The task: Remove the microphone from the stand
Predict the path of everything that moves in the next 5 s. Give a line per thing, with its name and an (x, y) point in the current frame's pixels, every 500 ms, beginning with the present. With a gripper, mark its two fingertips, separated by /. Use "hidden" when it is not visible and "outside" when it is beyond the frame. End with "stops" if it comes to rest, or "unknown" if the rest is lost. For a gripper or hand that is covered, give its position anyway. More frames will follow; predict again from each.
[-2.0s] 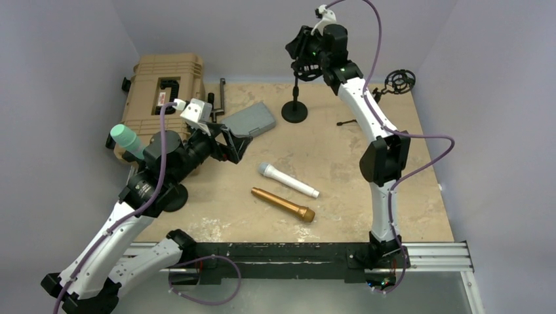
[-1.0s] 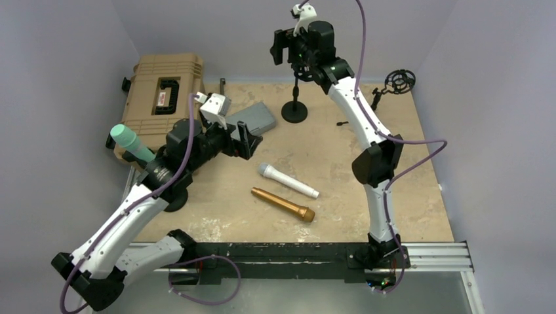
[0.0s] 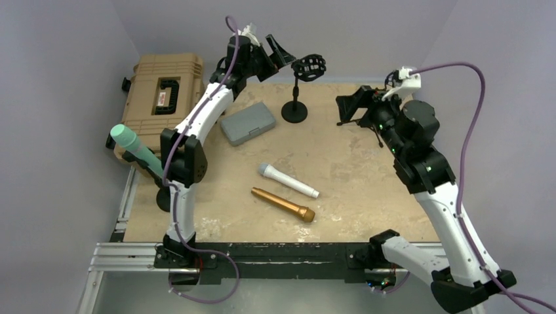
robot's left gripper: (278, 69)/(294, 58) (286, 61)/(297, 47) (289, 66)/(299, 52) (291, 71)/(300, 57) (289, 71)/(298, 61) (287, 71)/(298, 62) (282, 87)/(297, 79) (272, 81)/(292, 73) (254, 66)/(276, 61) (190, 125)/(217, 131) (132, 165)/(162, 166)
robot's right gripper: (339, 96)/(366, 96) (348, 104)/(376, 103) (348, 104)/(376, 104) (347, 105)/(374, 104) (344, 109)/(370, 108) (339, 111)/(365, 110) (337, 113)/(363, 112) (332, 116)/(357, 114) (314, 123)/(337, 119) (247, 162)/(265, 147) (170, 191)/(186, 168)

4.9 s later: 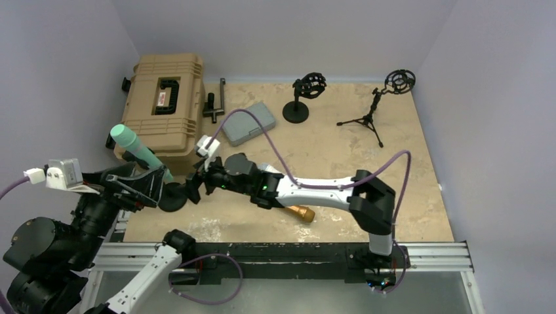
mint green microphone: (142, 153) (142, 153) (142, 153) (143, 152) (172, 141) (196, 144) (206, 148) (209, 149) stops
black round-base stand with clip: (160, 183) (160, 183) (160, 183) (163, 186) (187, 180) (206, 182) (214, 184) stops
robot's left gripper: (133, 161)/(163, 164) (106, 188)/(138, 186) (104, 195)/(137, 191) (112, 193)/(143, 188) (119, 188)/(149, 183) (154, 180)/(184, 175) (180, 186)/(206, 179) (169, 187)/(192, 179) (167, 188)/(191, 178) (166, 189)/(191, 178) (169, 188)/(195, 179)
robot's right gripper: (177, 188)/(193, 166) (155, 185)/(174, 164) (151, 179)/(166, 161) (157, 174)/(162, 167) (188, 167)/(191, 160) (212, 169)/(214, 161) (221, 171)/(223, 163) (219, 172)/(229, 149) (196, 148)/(221, 129) (189, 154)/(211, 141) (198, 148)/(207, 141)

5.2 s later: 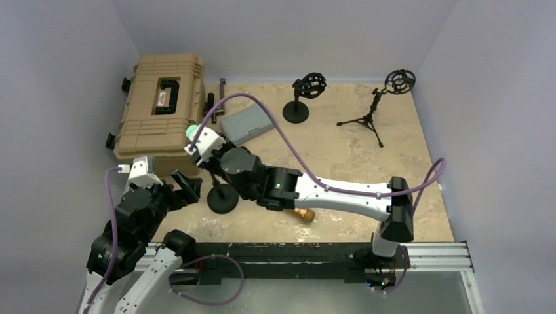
mint green microphone: (211, 148) (216, 134) (213, 138) (214, 137) (215, 134) (235, 123) (284, 123) (289, 139) (293, 155) (297, 169) (298, 168)
black round-base stand with clip: (217, 186) (227, 177) (226, 179) (226, 179) (227, 178) stops
robot's left gripper: (173, 184)/(200, 179) (184, 170)/(211, 176) (199, 150)/(222, 160) (201, 147)/(220, 157) (209, 151)/(216, 156) stops
robot's right gripper: (204, 146)/(212, 137) (206, 138)/(211, 127) (203, 142)/(206, 131) (203, 142)/(207, 130) (204, 142)/(207, 130) (223, 119)/(230, 110) (276, 114)/(286, 110) (292, 157)/(298, 151) (289, 165)/(294, 158) (287, 164)/(291, 156) (282, 163)/(291, 151)

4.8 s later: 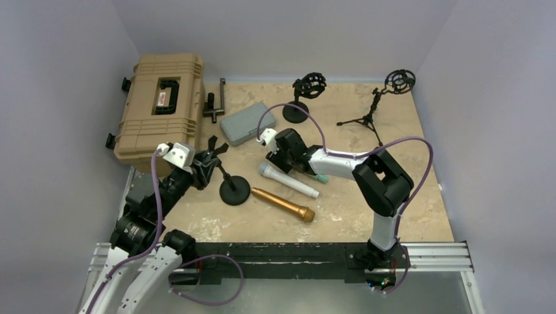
black round-base stand with clip: (229, 175) (231, 176) (233, 174) (233, 176) (233, 176) (233, 176) (233, 178) (235, 183) stops
robot's left gripper: (208, 152)/(217, 157) (208, 154)/(217, 158) (206, 153)/(222, 161) (198, 155)/(217, 162) (171, 153)/(195, 157) (169, 152)/(193, 156) (169, 154)/(193, 157) (170, 155)/(193, 158) (171, 156)/(194, 158) (168, 154)/(192, 157) (149, 146)/(175, 147)
robot's right gripper: (283, 163)/(290, 152) (276, 153)/(290, 139) (257, 141)/(273, 132) (251, 147)/(261, 141) (228, 157)/(235, 155) (221, 150)/(229, 150) (221, 151)/(226, 151) (227, 163)/(232, 163) (226, 169)/(239, 168) (254, 144)/(277, 137) (343, 116)/(375, 116)

